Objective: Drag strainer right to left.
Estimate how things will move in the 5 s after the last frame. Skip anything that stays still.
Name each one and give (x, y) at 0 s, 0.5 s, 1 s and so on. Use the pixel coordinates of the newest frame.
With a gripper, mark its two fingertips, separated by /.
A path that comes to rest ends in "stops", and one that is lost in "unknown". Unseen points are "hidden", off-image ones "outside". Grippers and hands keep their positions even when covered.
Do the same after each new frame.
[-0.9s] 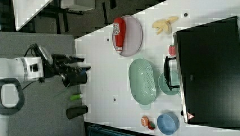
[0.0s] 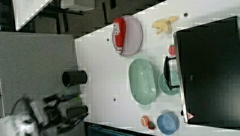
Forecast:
green oval strainer: (143, 82) (143, 82) (143, 82) (143, 82) (138, 81) (133, 81) (127, 81) (121, 81) (115, 81) (109, 82) (104, 82)
robot gripper: (80, 96)/(88, 114) (101, 90)/(106, 107) (121, 84)/(125, 99) (142, 77)/(143, 92) (137, 75)/(138, 90) (131, 73)/(133, 87) (125, 72)/(127, 86) (119, 73)/(121, 86) (114, 74)/(115, 86) (109, 74)/(110, 87) (105, 75)/(105, 87)

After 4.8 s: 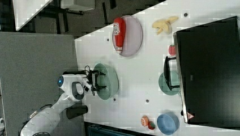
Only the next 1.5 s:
green oval strainer: (105, 82) (103, 83) (100, 85) (99, 85)
robot gripper: (106, 74)/(106, 87) (103, 76)/(104, 88) (101, 78)/(101, 90) (90, 74)/(92, 85)

